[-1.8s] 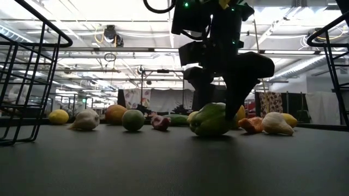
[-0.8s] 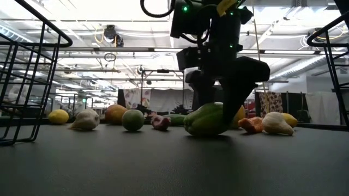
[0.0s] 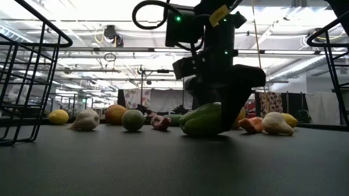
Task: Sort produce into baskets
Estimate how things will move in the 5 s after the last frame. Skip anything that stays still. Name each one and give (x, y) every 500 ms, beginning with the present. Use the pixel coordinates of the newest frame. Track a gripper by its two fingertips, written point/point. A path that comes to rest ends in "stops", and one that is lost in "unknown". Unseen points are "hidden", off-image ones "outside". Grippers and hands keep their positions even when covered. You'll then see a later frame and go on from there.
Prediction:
green chayote: (206, 120) (206, 120) (205, 120) (223, 86) (246, 12) hidden hidden hidden hidden hidden hidden
left gripper: outside outside outside outside outside outside outside (140, 7)/(143, 5) (143, 9)/(146, 8) (148, 13)/(150, 11) (148, 14)/(151, 11)
right gripper: (226, 131)/(209, 125) (223, 131)/(208, 125) (220, 131)/(209, 125) (239, 91)/(222, 88) (264, 13)/(240, 13) outside outside outside outside outside outside

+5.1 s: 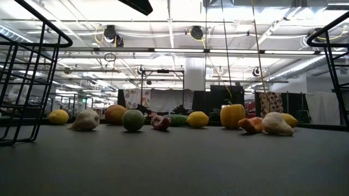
white garlic bulb: (276, 124) (276, 124) (276, 124) (276, 124) (276, 124) (276, 124) (276, 124) (276, 124) (278, 125) (290, 77) (304, 16)
right gripper: outside outside outside (246, 68)/(253, 65) (263, 107)/(272, 100) (262, 123)/(275, 113) (261, 134)/(281, 122) (267, 135)/(281, 125) (272, 135)/(279, 127) (284, 86)/(290, 79) (298, 26)/(305, 20)

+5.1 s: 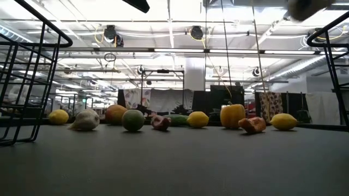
white garlic bulb: (86, 120) (86, 120) (86, 120) (86, 120) (86, 120) (86, 120) (86, 120) (86, 120) (86, 120) (90, 120) (99, 113)
left gripper: (146, 12)/(149, 9) (142, 15)/(145, 13) (126, 34)/(129, 30) (112, 59)/(115, 56) (98, 83)/(100, 81) (87, 95)/(93, 92) (77, 108)/(85, 102) (74, 120)/(84, 111) (70, 128)/(81, 118) (77, 126)/(85, 120) (88, 118)/(93, 113)

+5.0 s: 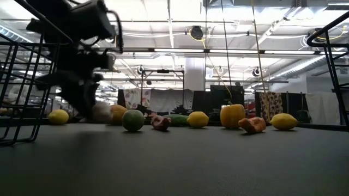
white garlic bulb: (99, 113) (152, 33) hidden hidden hidden hidden hidden hidden hidden hidden hidden
left gripper: (88, 118)/(93, 113) (146, 42)/(148, 36) outside outside outside outside outside outside (174, 25)/(173, 9) (175, 28)/(177, 13) (176, 30)/(181, 17)

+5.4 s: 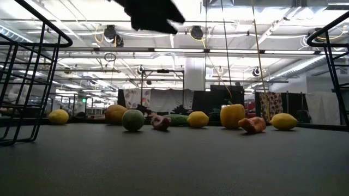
orange chili pepper: (252, 125) (252, 125) (252, 125) (252, 125) (252, 125) (255, 125) (257, 125) (258, 124) (260, 118) (250, 76) hidden
left gripper: (177, 32)/(184, 21) (185, 47)/(198, 38) (195, 64)/(212, 56) (209, 86)/(228, 81) (224, 108)/(243, 106) (230, 115)/(249, 114) (231, 119)/(251, 120) (236, 124)/(250, 125) (243, 121)/(247, 119) (231, 77)/(235, 75) outside

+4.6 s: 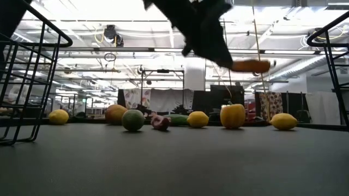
left gripper: (228, 67)/(232, 65) outside outside outside outside outside (179, 61)/(182, 60) (187, 84)/(190, 82) (189, 81)/(194, 78) (187, 86)/(194, 84) (187, 89)/(193, 87)
right gripper: outside outside outside outside outside outside outside outside (237, 43)/(240, 43) (228, 71)/(235, 71) (223, 88)/(232, 88)

